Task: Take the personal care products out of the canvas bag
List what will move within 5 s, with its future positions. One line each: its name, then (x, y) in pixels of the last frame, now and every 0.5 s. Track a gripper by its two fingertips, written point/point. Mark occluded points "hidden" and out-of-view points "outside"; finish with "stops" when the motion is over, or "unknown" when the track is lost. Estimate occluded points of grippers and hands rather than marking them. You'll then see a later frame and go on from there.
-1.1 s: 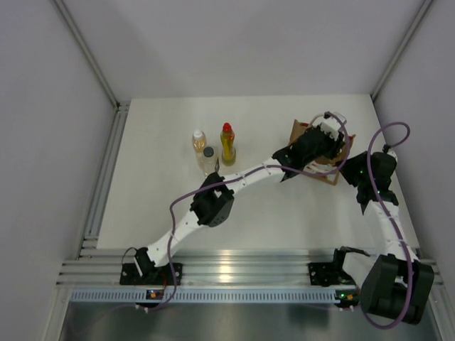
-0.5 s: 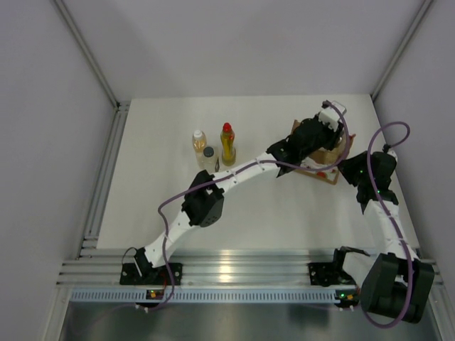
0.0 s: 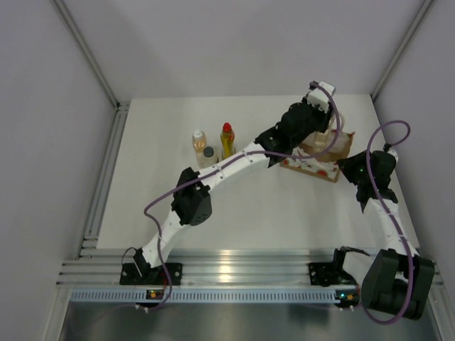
amber bottle with white cap: (321, 133) (275, 91) (207, 103) (176, 131) (176, 156) (180, 164) (184, 166) stops
left gripper: (330, 124)/(316, 119) (280, 79)/(265, 76) (210, 89)/(195, 91) (179, 117)/(163, 122) (179, 144)/(163, 148) (184, 152)/(168, 156) (189, 147)/(166, 153) (187, 126)/(147, 139) (166, 123)/(122, 142) (145, 140)/(98, 160) (127, 163)/(78, 183)
right gripper: (337, 161)/(338, 164) (337, 161)/(338, 163) (337, 160)/(339, 162) (338, 159)/(339, 162) (338, 159)/(339, 162) (337, 159)/(338, 162) (335, 158)/(339, 164) (333, 155)/(343, 168) (337, 149)/(350, 166) (335, 160)/(351, 181) (333, 174)/(350, 200)

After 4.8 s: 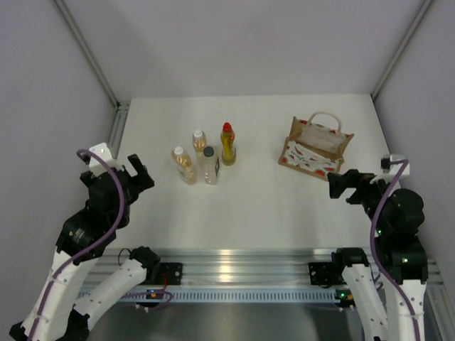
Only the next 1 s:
left gripper: (132, 156)/(84, 176) (117, 177)/(68, 197) (126, 176)/(75, 190)
right gripper: (329, 175)/(347, 200) (341, 173)/(356, 199) (342, 177)/(356, 202)

